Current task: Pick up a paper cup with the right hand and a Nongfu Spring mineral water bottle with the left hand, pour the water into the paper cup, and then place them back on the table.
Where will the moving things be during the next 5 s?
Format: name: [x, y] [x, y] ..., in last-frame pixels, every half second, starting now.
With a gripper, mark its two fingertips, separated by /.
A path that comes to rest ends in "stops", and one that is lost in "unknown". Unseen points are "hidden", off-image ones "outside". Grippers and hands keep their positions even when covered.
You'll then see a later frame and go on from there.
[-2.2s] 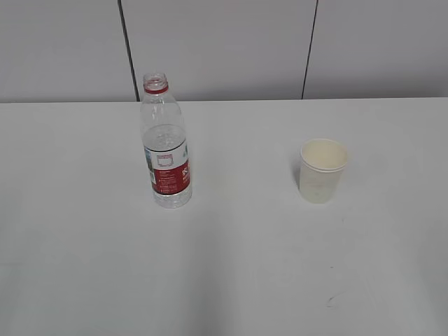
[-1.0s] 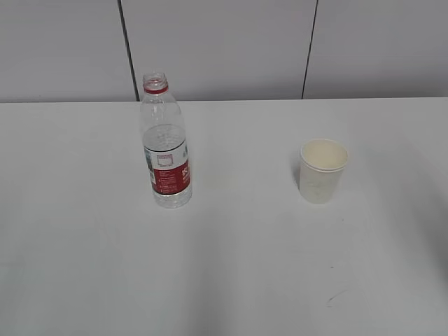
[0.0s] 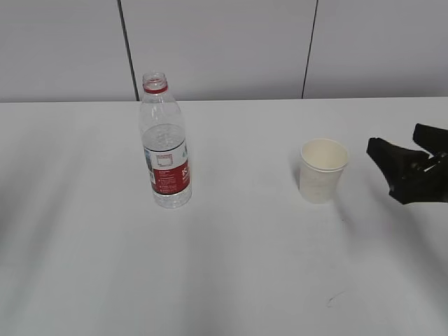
white paper cup: [322, 171] [322, 171] [322, 171] [322, 171] [323, 171] [322, 170] [319, 167] [315, 164] [313, 163] [311, 163] [309, 164]
robot's left gripper: outside outside outside/[42, 78] [45, 99]/[89, 112] [68, 109]/[109, 125] [67, 107]/[108, 122] stops
robot's right gripper: [376, 143]/[414, 132] [348, 189]/[380, 181] [343, 209]/[374, 203] [336, 234]/[366, 227] [328, 201]/[359, 195] [316, 170]/[345, 162] [307, 175]/[334, 168] [299, 174]/[324, 166] [297, 162]/[322, 154] [293, 166]/[318, 157] [287, 175]/[311, 165]

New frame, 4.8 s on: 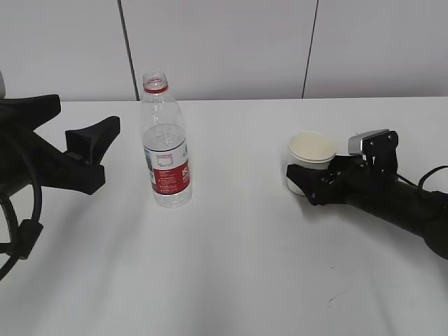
clear water bottle with red label: [166, 145] [166, 145] [166, 145] [166, 145] [166, 145] [167, 142] [177, 144] [173, 141] [165, 134] [162, 128] [158, 124]
white paper cup: [309, 164] [308, 163] [307, 164] [307, 164] [307, 164] [303, 167] [279, 186] [244, 205] [239, 191] [239, 187] [239, 187]
robot's left gripper: [67, 106]/[108, 121] [71, 116]/[111, 131] [86, 144]/[127, 160] [126, 152]/[164, 165] [161, 137]/[195, 147] [170, 136]/[189, 141] [185, 138]/[201, 149] [180, 128]/[193, 144] [175, 123]/[184, 142] [171, 113]/[177, 133] [168, 105]/[173, 125]
robot's right gripper: [290, 171]/[315, 162] [289, 170]/[310, 162] [289, 170]/[309, 163] [289, 171]/[309, 163] [289, 171]/[309, 163] [287, 173]/[306, 165] [267, 194]/[280, 181] [234, 219]/[242, 201] [229, 202]/[237, 182] stops

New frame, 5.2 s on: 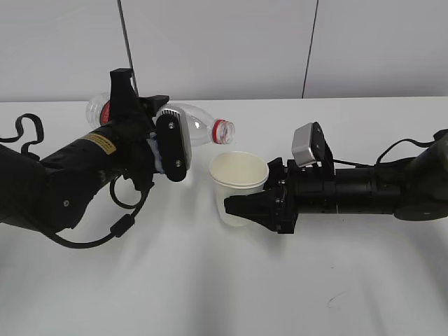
clear water bottle with red label: [156, 122] [154, 119] [151, 115] [150, 114] [150, 113] [149, 107] [148, 106] [145, 108] [145, 108] [146, 110] [148, 112]
white paper cup: [239, 188] [239, 187] [239, 185] [239, 185] [239, 185] [239, 185] [239, 185] [239, 185] [240, 183] [243, 171] [247, 159]
robot's left gripper: [167, 103]/[170, 123] [166, 100]/[168, 119] [162, 94]/[164, 113] [162, 92]/[163, 112] [161, 91]/[163, 111] [160, 86]/[162, 106] [159, 83]/[161, 103] [155, 84]/[158, 104] [153, 87]/[158, 107] [150, 88]/[161, 106] [151, 104]/[168, 117]
robot's right gripper: [229, 202]/[236, 182] [229, 201]/[237, 181] [229, 199]/[237, 179] [229, 199]/[237, 179] [229, 199]/[237, 179] [229, 199]/[237, 179] [229, 199]/[237, 179] [229, 198]/[237, 179] [229, 197]/[238, 178] [230, 187]/[241, 169] [233, 172]/[246, 157]

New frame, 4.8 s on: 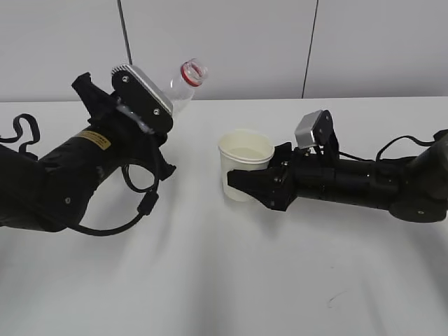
clear water bottle with red label: [147, 111] [148, 113] [144, 113] [148, 129] [147, 126] [147, 126] [147, 126] [147, 126] [143, 126] [137, 126] [135, 127]
white paper cup: [245, 165] [250, 153] [265, 143] [285, 134] [288, 139] [287, 148] stops
robot's left gripper: [151, 97]/[165, 114] [150, 109]/[169, 116] [149, 109]/[168, 111] [151, 124]/[169, 127] [150, 122]/[169, 125] [150, 122]/[169, 125] [150, 122]/[169, 125] [150, 122]/[169, 125] [150, 122]/[169, 125] [138, 121]/[156, 123] [138, 123]/[156, 125]
robot's right gripper: [232, 176]/[244, 160] [235, 164]/[249, 150] [249, 151]/[267, 141] [269, 139]/[291, 132] [271, 145]/[293, 139] [270, 154]/[292, 148] [268, 154]/[294, 148] [270, 159]/[296, 152] [274, 166]/[301, 160] [283, 168]/[310, 163] [293, 163]/[321, 155]

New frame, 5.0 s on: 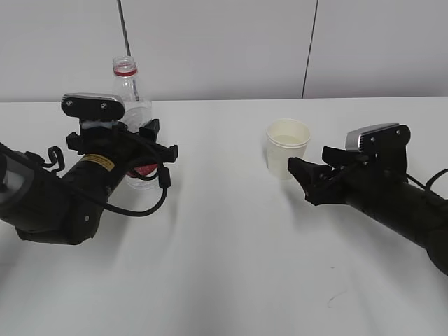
robot's left gripper: [138, 123]/[156, 125] [131, 125]/[162, 128] [136, 104]/[169, 112] [122, 84]/[157, 91] [110, 50]/[148, 57] [90, 4]/[129, 8] outside outside outside outside outside
robot's right gripper: [293, 164]/[320, 156] [293, 163]/[321, 155] [300, 155]/[330, 145] [306, 140]/[337, 128] [312, 121]/[345, 109] [329, 61]/[365, 50] [366, 21]/[407, 16] [402, 11]/outside [407, 69]/outside [407, 88]/outside outside

